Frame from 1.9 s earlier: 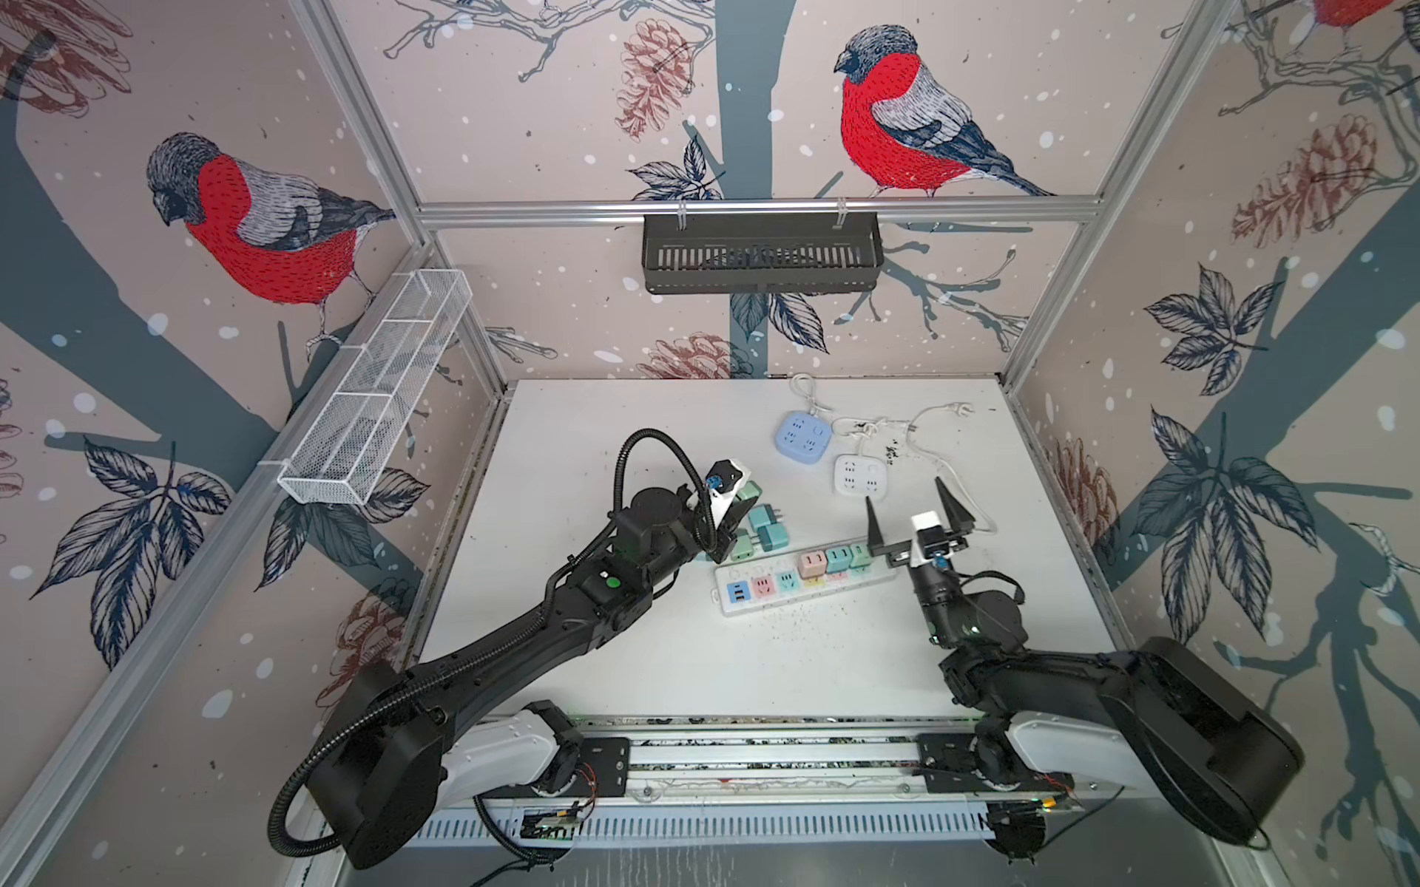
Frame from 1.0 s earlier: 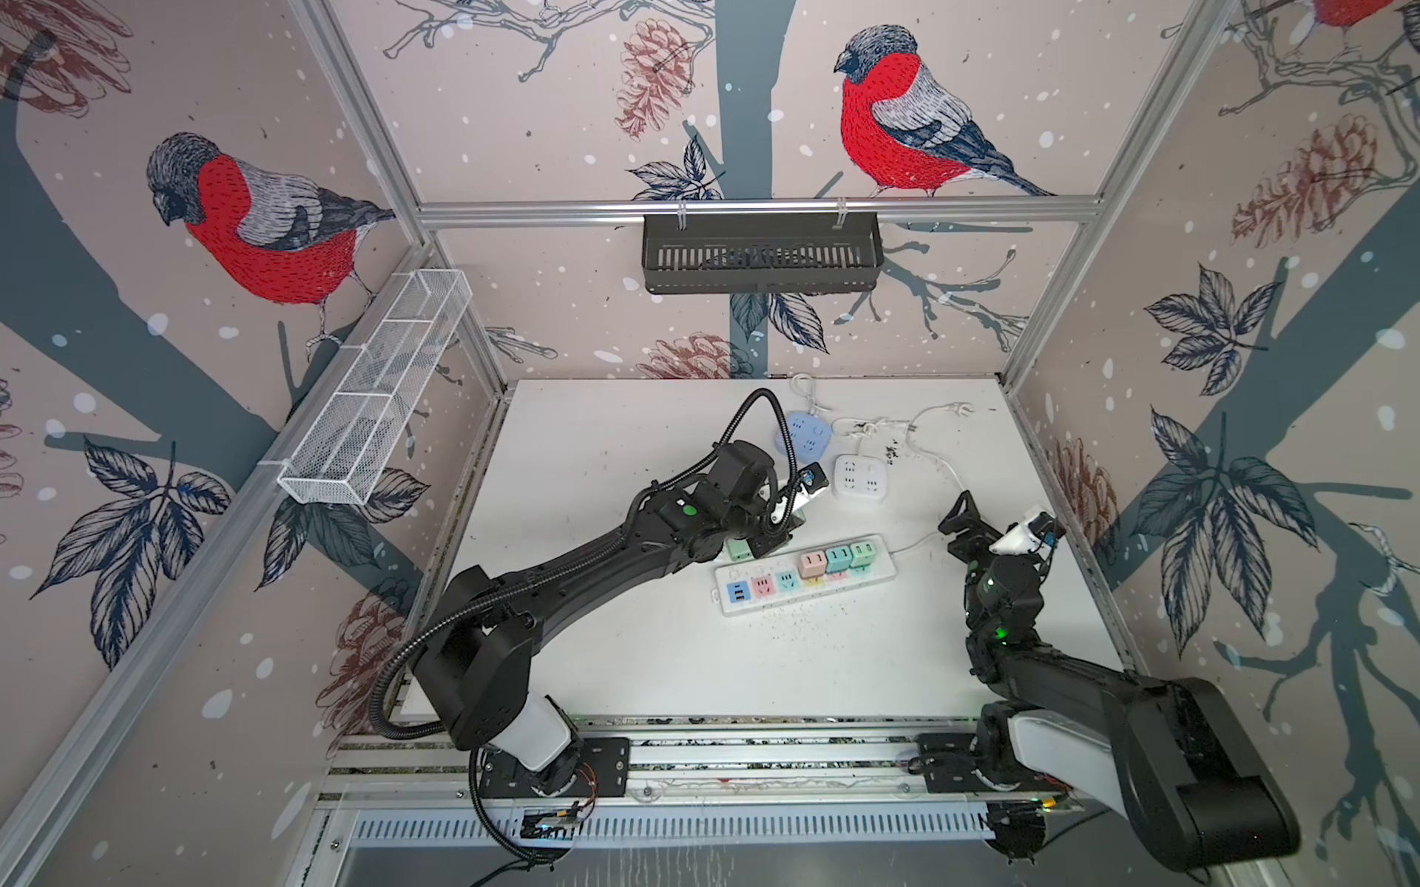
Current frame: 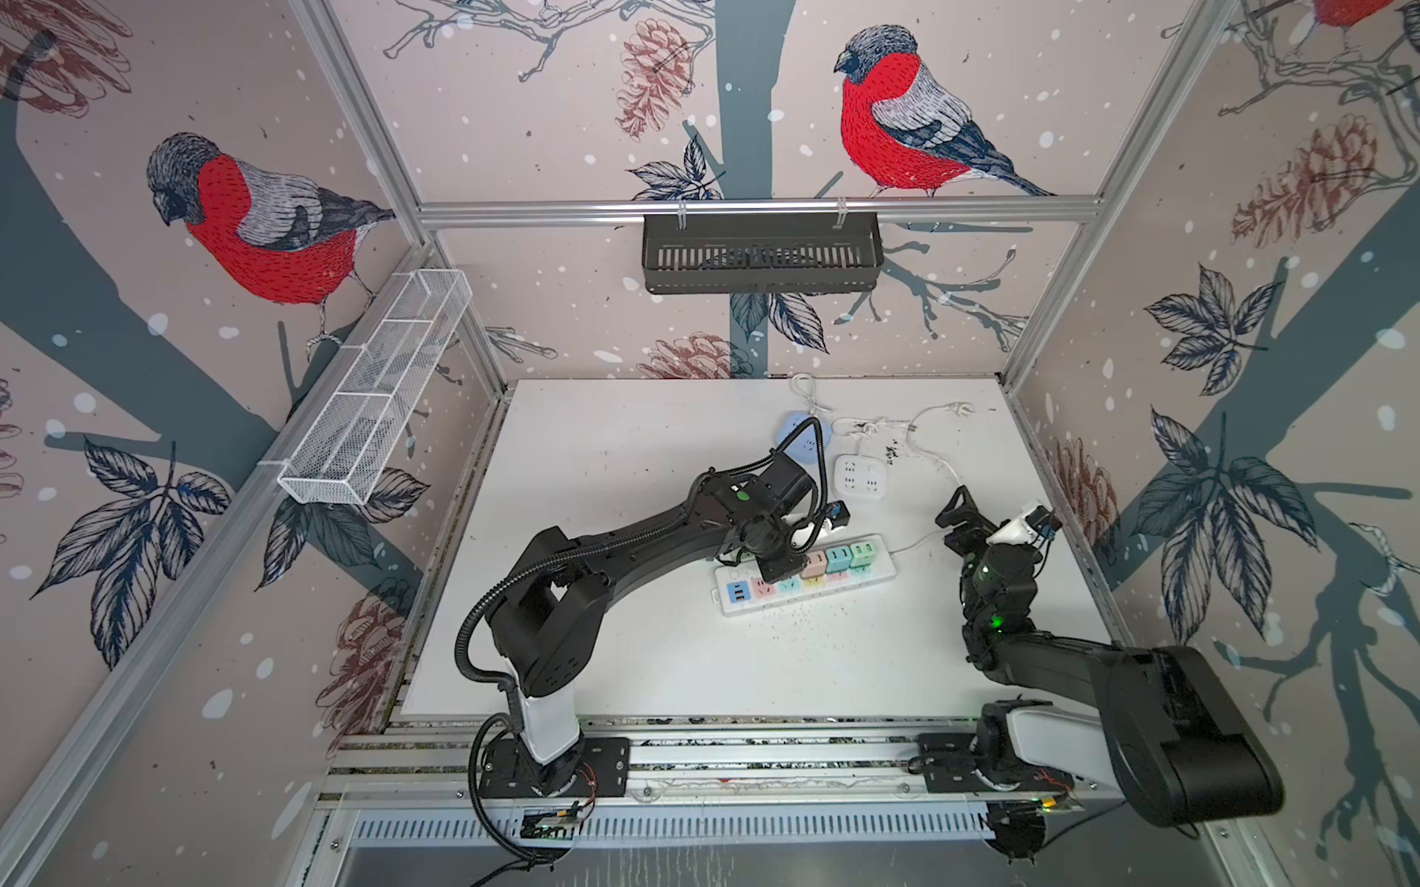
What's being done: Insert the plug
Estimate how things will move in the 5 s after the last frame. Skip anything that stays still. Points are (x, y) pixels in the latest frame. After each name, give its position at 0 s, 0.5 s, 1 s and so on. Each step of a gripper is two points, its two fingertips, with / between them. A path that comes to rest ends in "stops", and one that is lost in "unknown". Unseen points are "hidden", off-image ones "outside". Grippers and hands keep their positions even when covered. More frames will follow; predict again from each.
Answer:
white power strip: (803, 572) (803, 572) (803, 574) (815, 573) (828, 573) stops
left gripper: (777, 559)/(781, 579) (779, 563)/(783, 581) (779, 561)/(783, 579) (791, 560)/(797, 579) (804, 555)/(815, 580) (811, 545)/(833, 585) (755, 492)/(785, 543) (650, 477)/(696, 498) (595, 472)/(646, 479) (587, 477)/(637, 481) (580, 485)/(632, 484)
right gripper: (963, 486)/(1007, 523) (961, 483)/(1005, 521) (961, 483)/(1005, 521) (961, 483)/(1005, 521) (961, 483)/(1005, 521) (961, 483)/(1005, 521) (959, 483)/(1005, 519) (953, 483)/(996, 514) (942, 470)/(980, 492) (874, 482)/(908, 502) (772, 516)/(801, 540)

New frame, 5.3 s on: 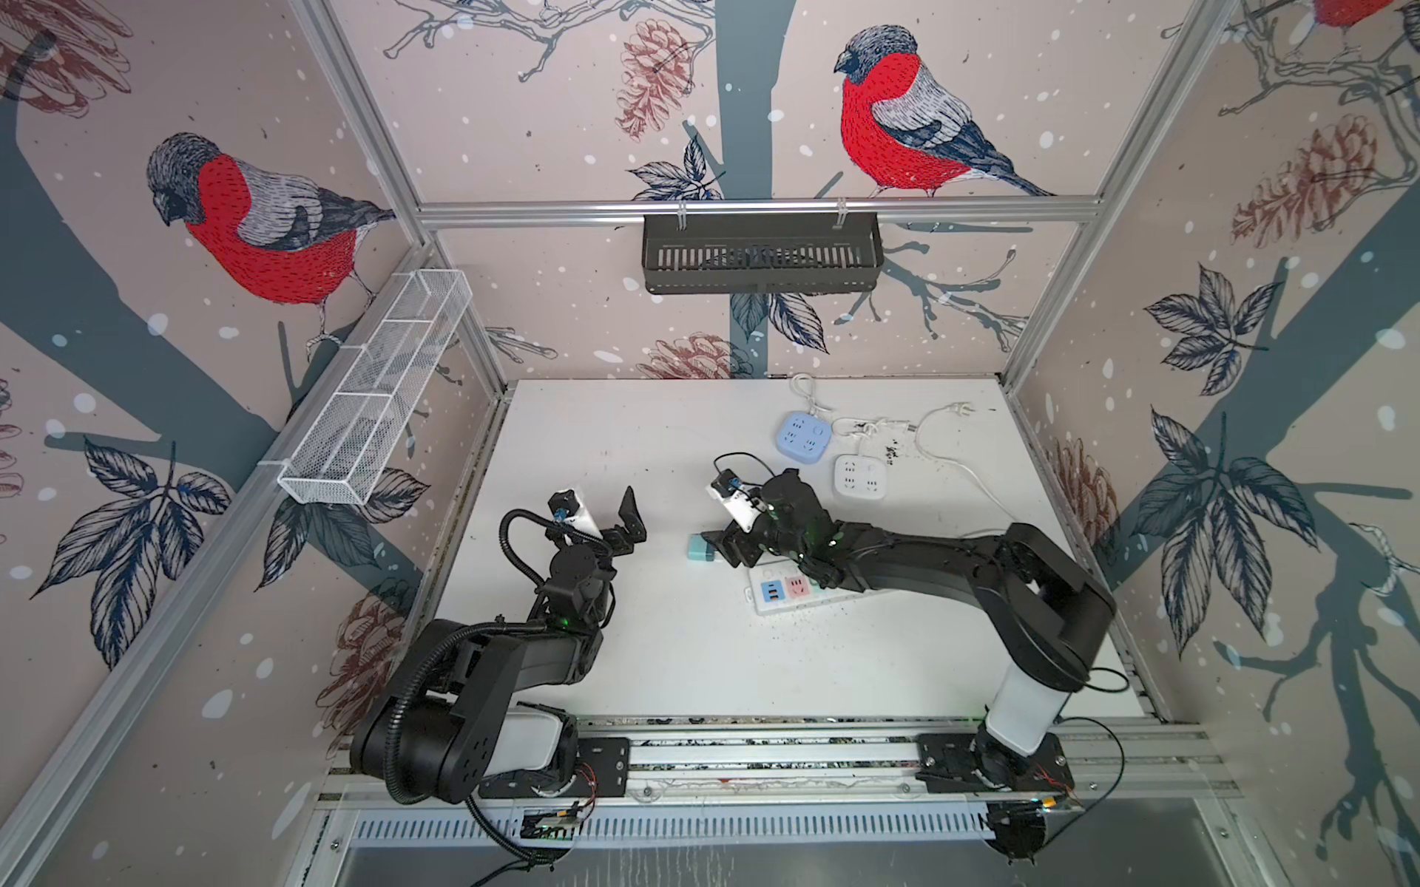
teal plug adapter: (699, 548) (699, 548) (696, 551) (692, 555) (703, 550) (757, 520) (813, 509) (838, 526) (832, 542) (819, 556) (813, 559)
left gripper: (577, 490)/(630, 486) (574, 488)/(627, 481) (574, 486)/(627, 479) (577, 483)/(628, 479) (584, 481)/(636, 478) (607, 472)/(654, 474) (662, 468)/(700, 486) (718, 489)/(744, 524) (759, 512)/(775, 553) (789, 529)/(801, 574) (800, 534)/(809, 575)
right gripper: (710, 537)/(737, 563) (704, 543)/(711, 576) (699, 546)/(699, 579) (696, 546)/(696, 576) (706, 542)/(710, 565) (752, 526)/(767, 516) (802, 520)/(826, 499) (825, 537)/(850, 514) (819, 553)/(843, 527) (808, 569)/(827, 540) (804, 574)/(820, 545)

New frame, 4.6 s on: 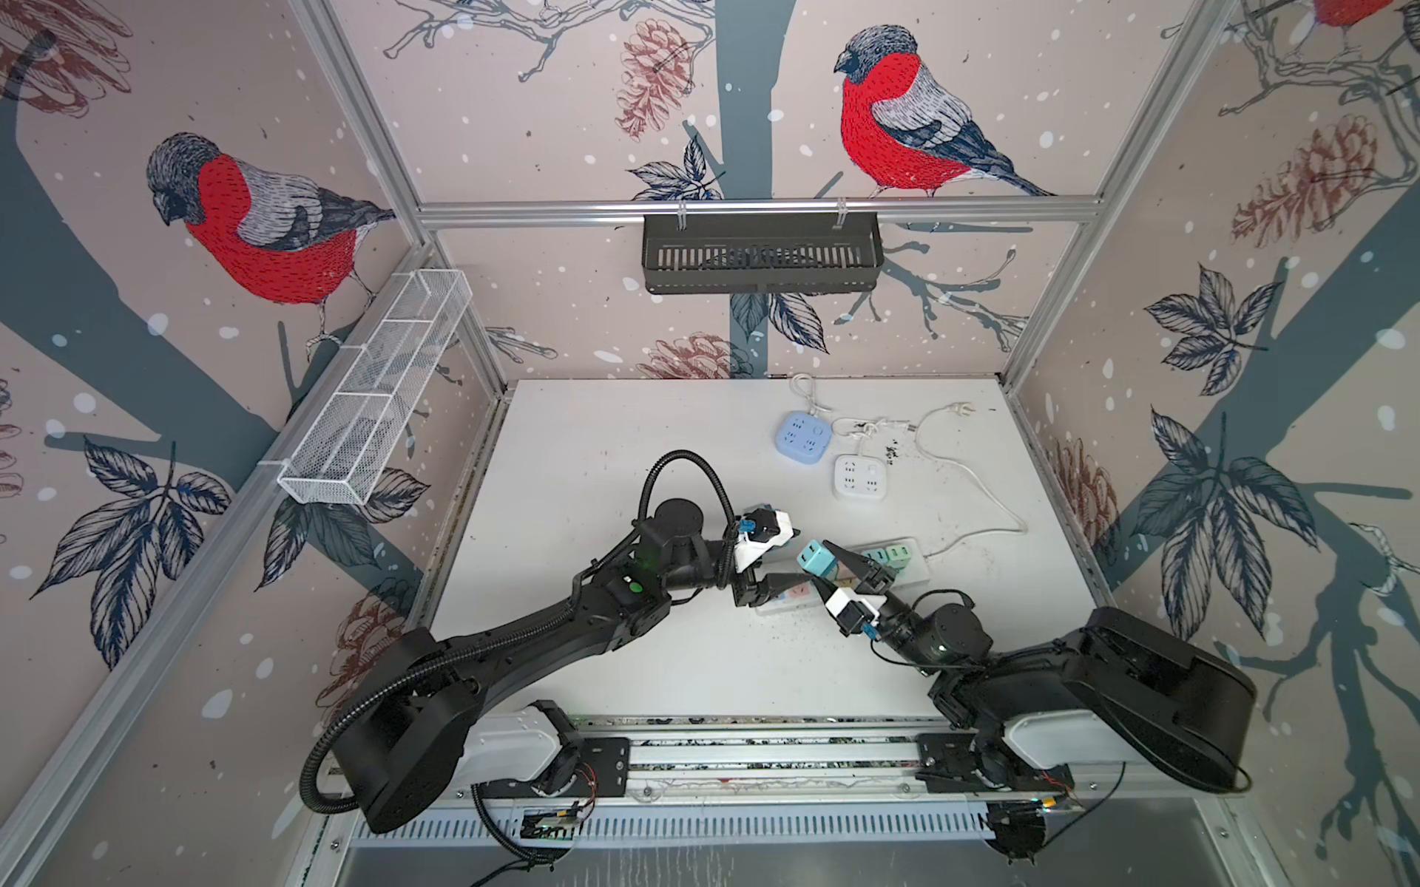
teal plug adapter: (816, 559) (812, 559) (812, 557) (812, 557) (813, 557) (807, 553) (760, 516) (755, 510) (763, 523) hidden hidden
left gripper: (794, 532)/(805, 579) (801, 534)/(810, 574) (803, 538)/(810, 573) (805, 542)/(811, 571) (806, 544)/(813, 571) (801, 540)/(808, 566) (755, 502)/(769, 526) (749, 497)/(762, 517) (760, 517)/(773, 539) (778, 549)/(786, 570) (782, 564)/(789, 584)
right gripper: (805, 572)/(823, 543) (803, 574)/(819, 546) (803, 573)/(819, 544) (803, 572)/(819, 543) (799, 577)/(822, 536) (794, 579)/(832, 524) (824, 546)/(880, 509) (924, 491)/(996, 490) (973, 485)/(1034, 511) (959, 491)/(1013, 530) (959, 490)/(1005, 531)

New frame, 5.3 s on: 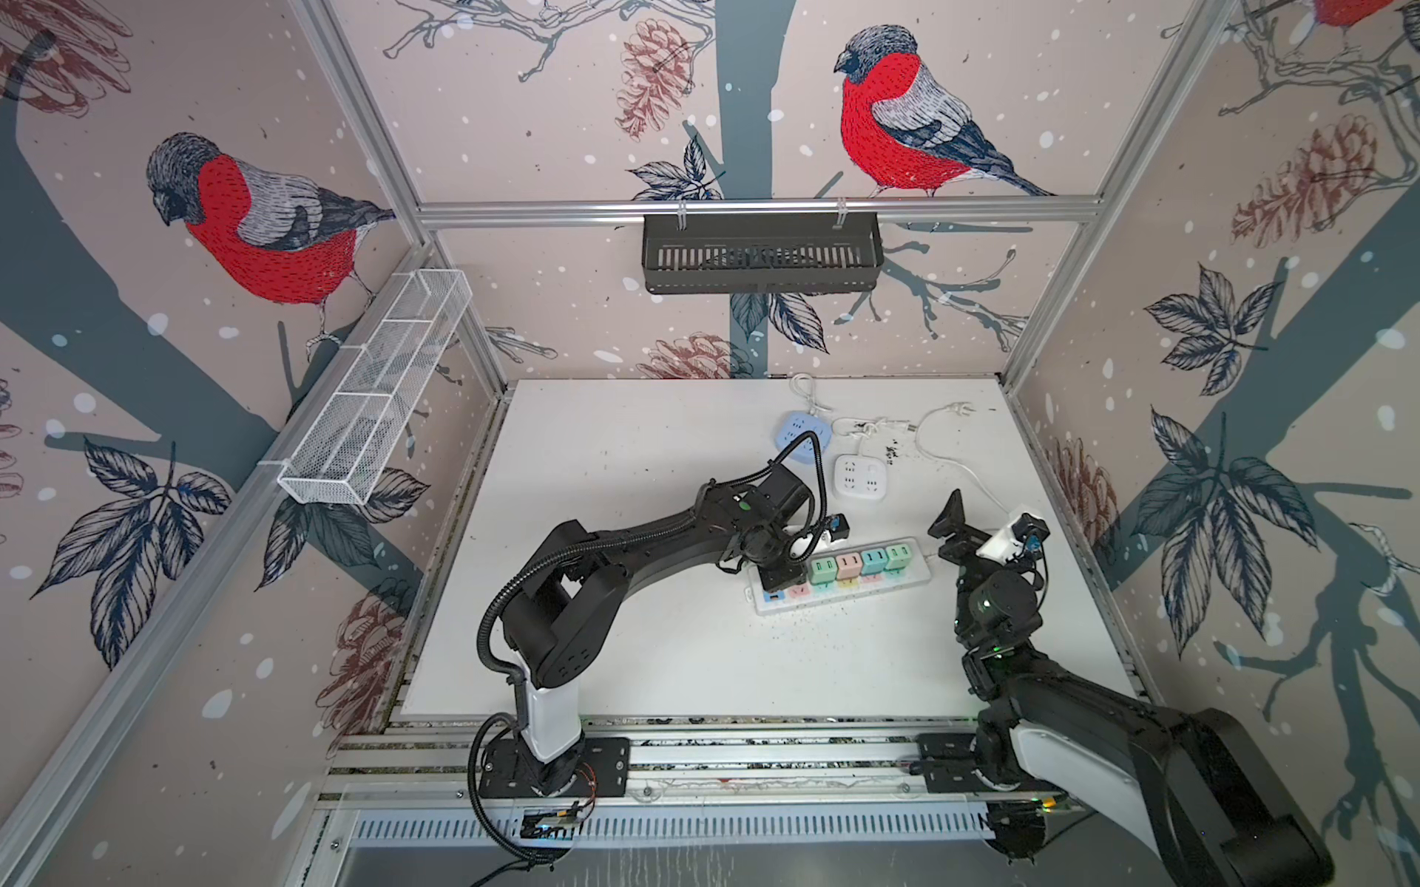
blue square socket: (803, 437) (803, 437) (803, 437) (803, 437) (803, 437) (803, 437) (803, 437) (803, 437) (802, 439) (778, 451) (747, 467)
left gripper: (783, 565)/(790, 585) (785, 565)/(792, 585) (790, 567)/(795, 587) (791, 563)/(799, 592) (788, 536)/(805, 579) (755, 478)/(784, 522) (715, 427)/(752, 456) (747, 404)/(776, 415) (779, 401)/(799, 413) (762, 424)/(781, 436) (733, 466)/(756, 479)
right gripper: (956, 490)/(1001, 530) (954, 490)/(998, 530) (954, 490)/(998, 530) (954, 490)/(998, 530) (956, 489)/(1001, 528) (951, 461)/(993, 497) (909, 416)/(938, 445) (842, 405)/(863, 427) (816, 408)/(830, 429) (788, 420)/(803, 440) (744, 438)/(762, 455)

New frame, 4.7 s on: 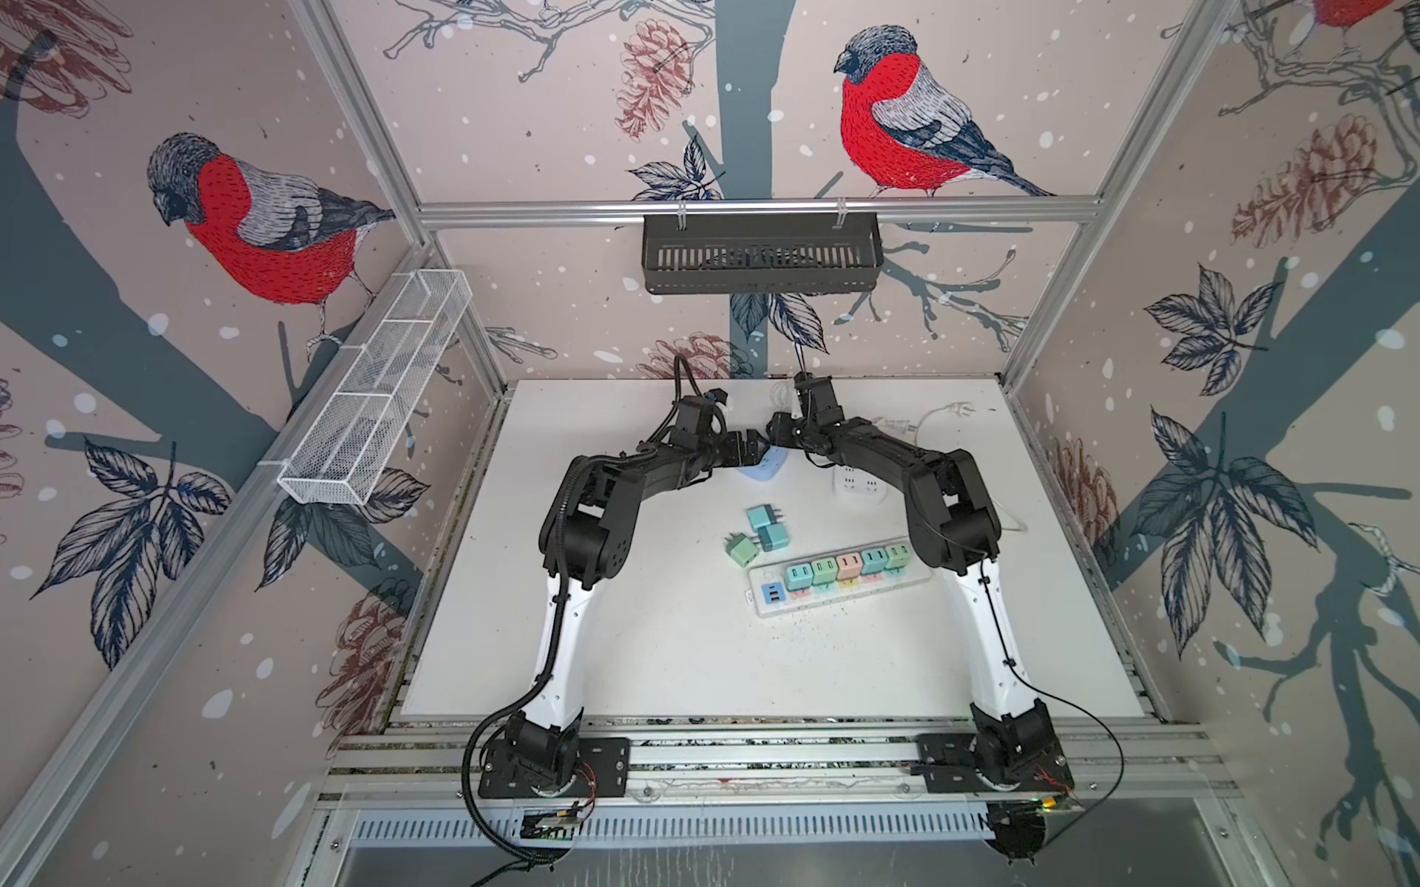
green plug adapter: (741, 548) (741, 548) (741, 548) (741, 548) (741, 548) (741, 548) hidden hidden hidden (703, 585) (708, 579)
blue square socket: (763, 457) (737, 475) (722, 492) (702, 504) (690, 508) stops
left gripper: (748, 437)/(768, 448) (723, 486)/(748, 499) (687, 479)/(713, 483) (625, 484)/(662, 485) (579, 492)/(626, 495) (566, 501)/(619, 499) (564, 501)/(617, 499) stops
right gripper: (772, 426)/(788, 446) (725, 446)/(745, 461) (708, 460)/(728, 477) (691, 469)/(711, 488) (695, 463)/(714, 490) (725, 510)/(745, 539) (721, 537)/(743, 561) (716, 551)/(738, 575) (712, 568)/(733, 593) (699, 587)/(725, 613) (710, 590)/(734, 614)

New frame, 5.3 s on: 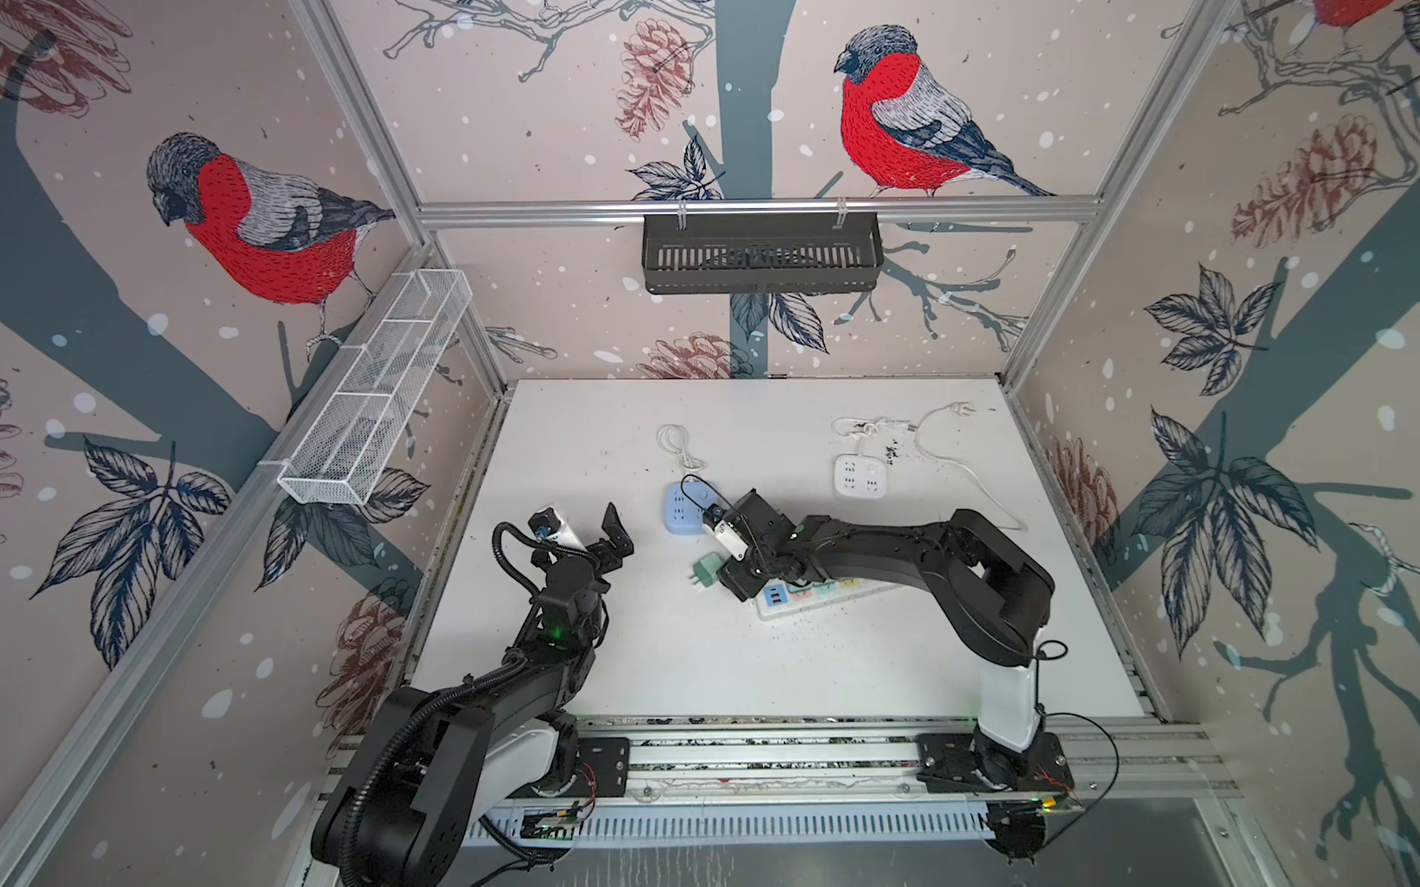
right gripper: (721, 574)/(743, 599) (717, 554)/(739, 579) (694, 547)/(713, 575) (685, 557)/(702, 587) (677, 569)/(693, 601) stops

